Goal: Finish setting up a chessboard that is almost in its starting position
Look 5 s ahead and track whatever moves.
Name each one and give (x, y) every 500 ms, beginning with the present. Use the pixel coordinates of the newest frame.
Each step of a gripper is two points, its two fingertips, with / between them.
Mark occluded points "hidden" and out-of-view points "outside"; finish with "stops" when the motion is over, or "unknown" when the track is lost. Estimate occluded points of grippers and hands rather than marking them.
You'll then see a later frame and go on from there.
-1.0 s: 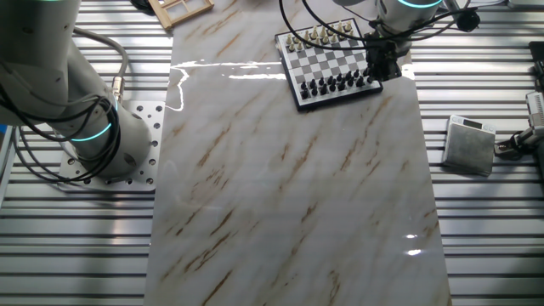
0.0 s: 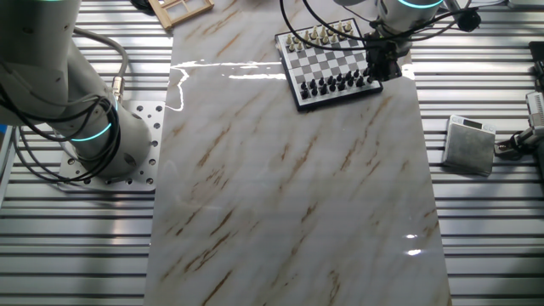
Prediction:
gripper: (371, 76)/(372, 79) (371, 77)/(372, 79) (370, 74)/(373, 81) (370, 72)/(373, 79) (374, 83)/(374, 83) (374, 85)/(374, 85) (373, 92)/(373, 92) (373, 127)/(373, 127) (373, 130)/(373, 130) (373, 135)/(373, 135) (368, 160)/(368, 160)

